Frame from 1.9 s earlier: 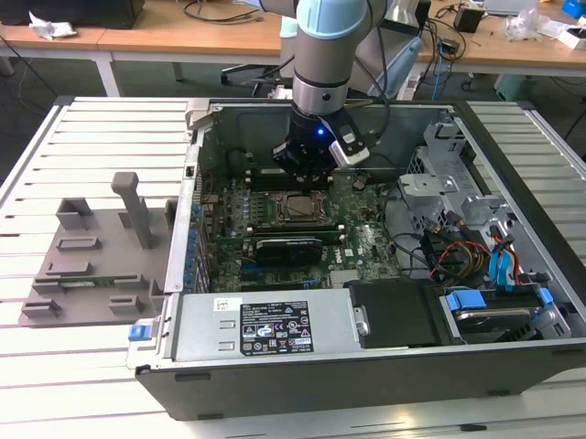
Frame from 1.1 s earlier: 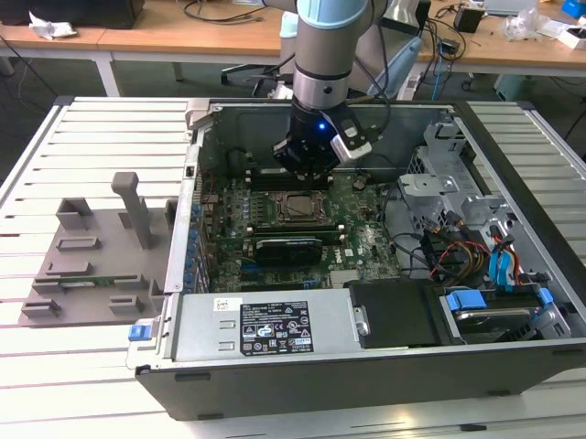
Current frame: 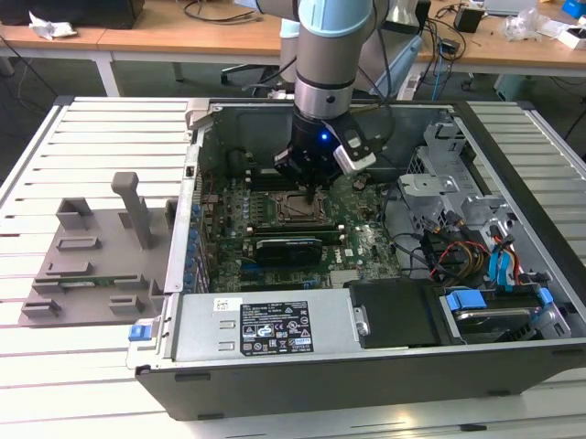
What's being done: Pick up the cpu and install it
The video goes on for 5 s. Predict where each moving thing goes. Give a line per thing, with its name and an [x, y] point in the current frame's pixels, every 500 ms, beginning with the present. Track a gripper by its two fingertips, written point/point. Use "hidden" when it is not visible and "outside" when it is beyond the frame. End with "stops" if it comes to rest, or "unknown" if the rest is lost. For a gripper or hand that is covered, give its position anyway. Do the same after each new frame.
gripper: [307, 198]/[307, 198] [308, 199]/[308, 199] [309, 193]/[309, 193] [310, 190]/[310, 191] [310, 190]/[310, 190] [310, 190]/[310, 190] [310, 190]/[310, 190] [311, 195]/[310, 195] [312, 202]/[312, 202] [313, 209]/[313, 209] [314, 216]/[314, 216]

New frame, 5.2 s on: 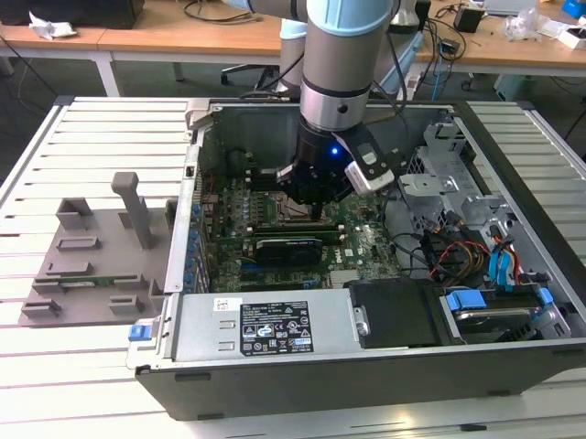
gripper: [315, 218]/[314, 218] [315, 222]/[315, 222] [315, 225]/[315, 225] [311, 215]/[310, 215] [306, 216]/[305, 216] [298, 220]/[297, 220] [281, 224]/[281, 224] [276, 224]/[276, 224] [276, 223]/[275, 223] [275, 222]/[275, 222] [275, 219]/[275, 219]

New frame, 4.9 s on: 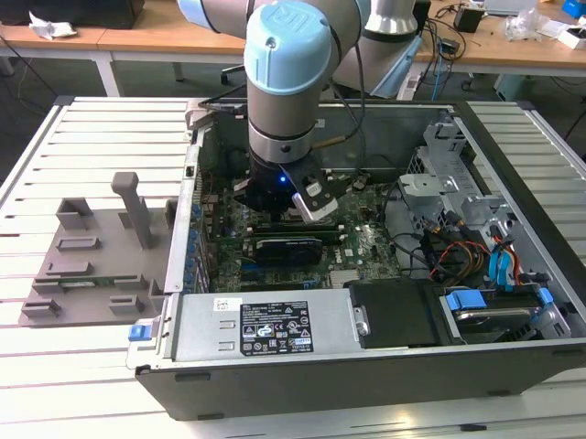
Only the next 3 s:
gripper: [275, 220]/[275, 220] [280, 217]/[279, 217] [288, 215]/[288, 215] [296, 211]/[296, 211] [300, 208]/[300, 208] [302, 196]/[302, 196] [304, 181]/[304, 181]

